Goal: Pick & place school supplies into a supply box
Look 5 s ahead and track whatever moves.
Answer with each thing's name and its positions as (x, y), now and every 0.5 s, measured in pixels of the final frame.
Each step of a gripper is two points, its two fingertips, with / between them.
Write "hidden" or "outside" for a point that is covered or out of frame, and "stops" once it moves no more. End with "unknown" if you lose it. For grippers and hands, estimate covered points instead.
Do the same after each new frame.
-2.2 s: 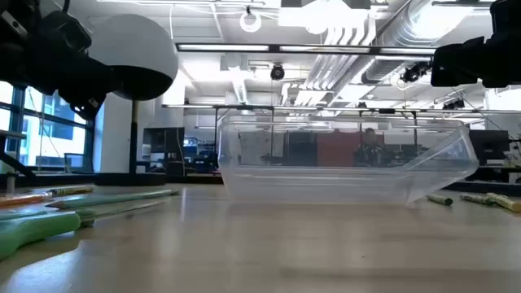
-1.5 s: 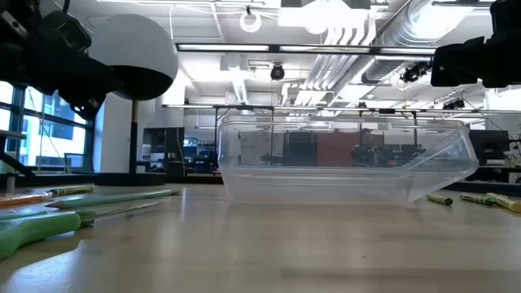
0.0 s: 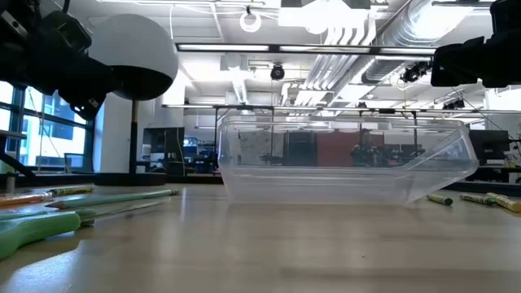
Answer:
robot's left gripper: (120, 85)/(107, 71) (119, 85)/(107, 71) (120, 85)/(107, 71) (121, 84)/(109, 70) (130, 88)/(123, 75) (127, 81)/(117, 67) (133, 75)/(126, 59) (132, 74)/(126, 56) (132, 73)/(125, 55) (137, 39)/(131, 18) (132, 48)/(124, 18)
robot's right gripper: (441, 58)/(441, 58) (442, 58)/(441, 58) (442, 58)/(441, 58) (441, 58)/(441, 58) (442, 58)/(441, 58) (441, 58)/(441, 58) (442, 58)/(441, 58) (441, 58)/(441, 58) (433, 47)/(433, 47) (433, 42)/(433, 42) (434, 41)/(433, 41)

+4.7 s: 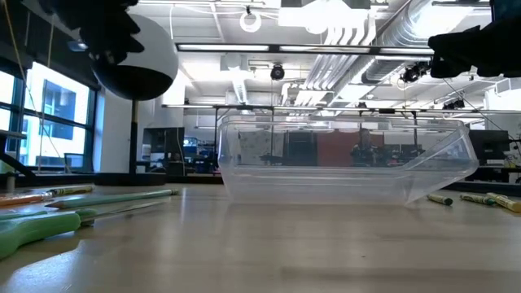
green-handled scissors: (54, 223) (54, 223) (54, 223) (54, 223) (54, 223) (55, 223) (63, 222) (66, 221) (69, 221) (87, 211) (78, 160)
robot's left gripper: (143, 49)/(138, 28) (94, 64)/(84, 30) outside outside outside outside outside outside outside outside outside

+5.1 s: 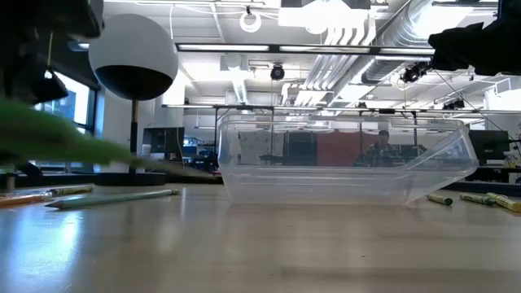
green-handled scissors: (75, 148) (98, 57) (256, 58) (279, 97) (286, 122) (279, 166) (274, 188) (269, 192) (269, 192) (268, 196) (266, 200)
clear plastic supply box: (345, 160) (345, 160) (345, 160) (345, 160) (345, 163) (334, 173) (309, 185) (301, 188) stops
robot's left gripper: outside (81, 82)/(80, 81) (232, 76)/(232, 76) (252, 131)/(251, 131) (271, 145)/(271, 145) (245, 176)/(244, 176) (245, 186)/(236, 186) (249, 181)/(239, 182) (308, 114)/(304, 110) (316, 132)/(317, 127) (317, 162)/(319, 158)

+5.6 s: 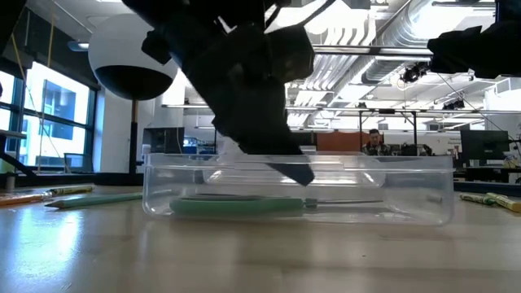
yellow-wrapped crayon: (70, 190) (70, 190) (70, 190) (70, 190) (70, 190) (70, 190) (71, 190) (74, 189) (92, 168) (169, 62) (235, 66)
robot's left gripper: (308, 183)/(308, 181) (296, 105)/(295, 104) (188, 15)/(188, 14) (119, 37)/(120, 36) (108, 118)/(116, 116) (84, 153)/(93, 152) (75, 177)/(83, 177) (73, 190)/(80, 191) (79, 194)/(82, 194) (147, 117)/(148, 116) (251, 105)/(251, 103)
robot's right gripper: (432, 44)/(432, 44) (436, 41)/(435, 41) (460, 8)/(460, 8) outside (394, 2)/(391, 5) (378, 22)/(374, 26) stops

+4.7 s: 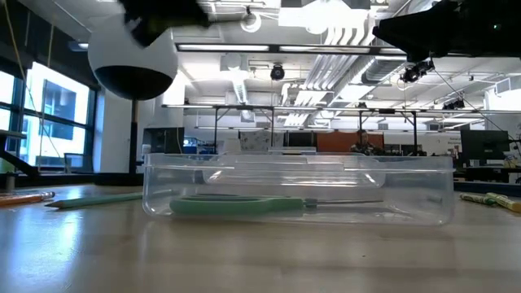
yellow-wrapped crayon: (199, 20) (251, 121) (256, 181) (251, 193) (246, 199) stops
flat yellow stick: (506, 203) (506, 203) (506, 203) (506, 203) (506, 203) (506, 203) (501, 202) (497, 202) (428, 120) (334, 108) (310, 164)
robot's left gripper: (207, 20)/(207, 19) (275, 131)/(275, 129) (266, 150)/(265, 142) (267, 65)/(269, 54) (249, 64)/(250, 56) (252, 62)/(253, 53) (252, 62)/(253, 53) (251, 62)/(253, 54) (250, 52)/(251, 43) (230, 9)/(234, 0) (224, 16)/(227, 7)
robot's right gripper: (377, 25)/(373, 29) (377, 26)/(373, 30) (375, 47)/(371, 52) (379, 73)/(376, 76) (477, 114)/(460, 120) outside/(511, 173) outside/(504, 209) (508, 221)/(498, 218) (413, 115)/(412, 115) (289, 99)/(289, 100) (282, 175)/(281, 175)

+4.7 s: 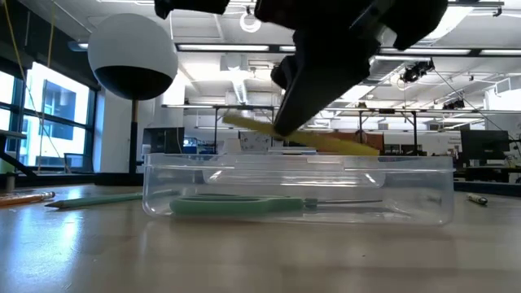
green-handled scissors: (265, 205) (265, 205) (274, 196) (277, 204) (277, 204) (260, 199) (258, 197) (255, 195) stops
clear plastic supply box: (298, 188) (298, 188) (306, 176) (309, 186) (309, 186) (291, 183) (284, 182) (278, 180) stops
yellow-wrapped crayon: (246, 199) (246, 199) (256, 194) (259, 198) (259, 198) (248, 195) (246, 193) stops
flat yellow stick: (301, 137) (316, 183) (315, 189) (316, 191) (318, 192) (299, 190) (293, 188) (287, 186) stops
robot's left gripper: (225, 11)/(229, 2) (224, 17)/(227, 8) (224, 17)/(227, 8) (221, 21)/(224, 13) (221, 21)/(224, 13) (221, 21)/(224, 13) (219, 24)/(222, 16) (216, 28)/(219, 21) stops
robot's right gripper: (278, 132)/(277, 133) (283, 180)/(282, 179) (284, 183)/(282, 181) (294, 162)/(289, 163) (299, 187)/(298, 186) (284, 196)/(284, 195) (270, 190)/(270, 190) (299, 111)/(299, 112) (481, 129)/(454, 135) outside outside

